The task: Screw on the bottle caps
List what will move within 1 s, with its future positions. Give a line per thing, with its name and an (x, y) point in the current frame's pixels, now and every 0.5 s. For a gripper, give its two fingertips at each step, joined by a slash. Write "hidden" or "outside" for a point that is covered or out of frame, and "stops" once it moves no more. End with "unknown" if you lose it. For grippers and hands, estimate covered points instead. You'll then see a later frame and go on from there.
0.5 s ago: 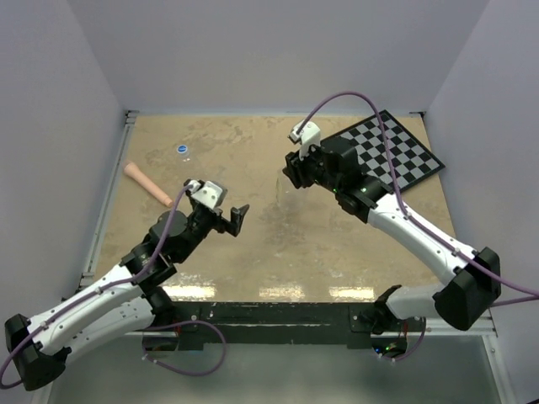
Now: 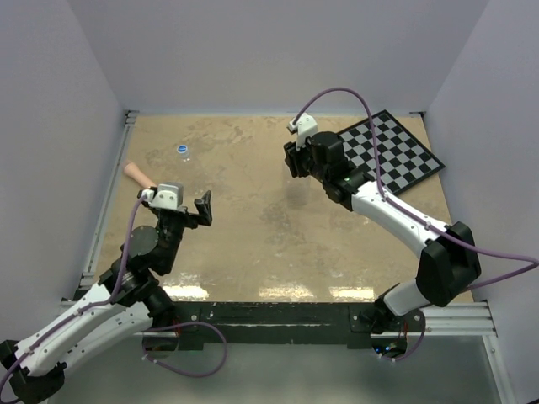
robot's left gripper: (173, 185)/(209, 190) (165, 188)/(201, 190) (122, 192)/(157, 185)
robot's right gripper: (288, 159)/(299, 153) (296, 144)/(327, 132) (384, 153)/(423, 158)

